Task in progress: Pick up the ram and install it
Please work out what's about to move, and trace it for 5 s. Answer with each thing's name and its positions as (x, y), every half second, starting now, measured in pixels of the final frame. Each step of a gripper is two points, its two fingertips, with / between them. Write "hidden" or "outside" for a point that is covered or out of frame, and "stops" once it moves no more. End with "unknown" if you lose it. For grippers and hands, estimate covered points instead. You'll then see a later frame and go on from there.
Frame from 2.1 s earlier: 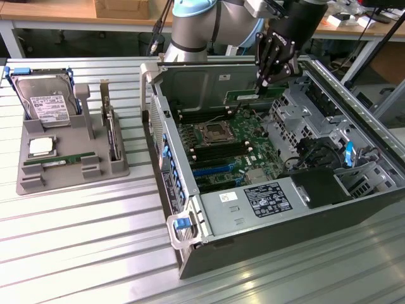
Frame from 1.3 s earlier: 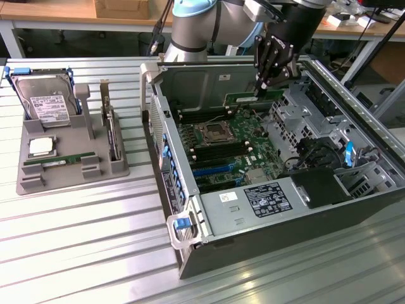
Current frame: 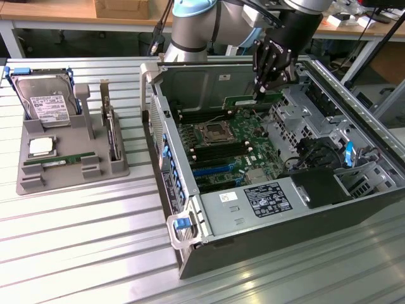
green RAM stick: (252, 101) (252, 102) (252, 103) (251, 104) (251, 105) (250, 106) (250, 107) (250, 109) (249, 110) stops
gripper: (256, 97)/(257, 97) (256, 98)/(256, 99) (255, 99)/(256, 99) (255, 100)/(255, 101) (254, 101)/(255, 102) (254, 102)/(254, 103) (253, 103)/(254, 104) (253, 105)/(253, 106) (252, 106)/(253, 107) stops

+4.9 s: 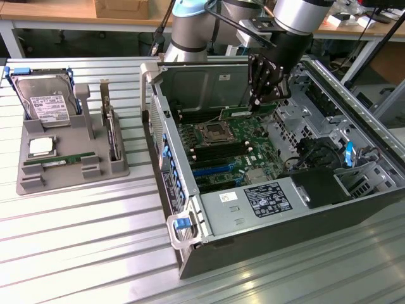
green RAM stick: (248, 112) (248, 113) (247, 114) (247, 116) (246, 117) (246, 118) (245, 119) (245, 120) stops
gripper: (251, 108)/(252, 109) (251, 109)/(251, 110) (250, 110)/(251, 111) (249, 113)/(250, 114) (249, 113)/(250, 114) (249, 114)/(249, 115) (248, 116)/(249, 116) (248, 116)/(248, 117) stops

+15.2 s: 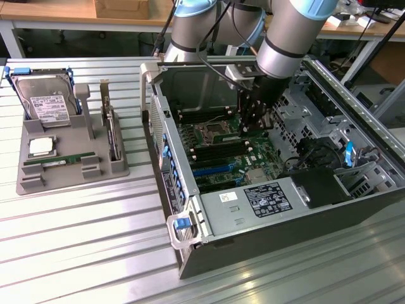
green RAM stick: (238, 137) (236, 138) (232, 139) (227, 140) (225, 143) (225, 146) (225, 148) (224, 149) (224, 150) stops
gripper: (241, 133)/(241, 134) (240, 134)/(241, 135) (235, 135)/(236, 136) (229, 136)/(230, 137) (228, 139)/(228, 140) (228, 142)/(229, 143) (228, 144)/(228, 145) (228, 145)/(228, 146) (227, 146)/(227, 147) stops

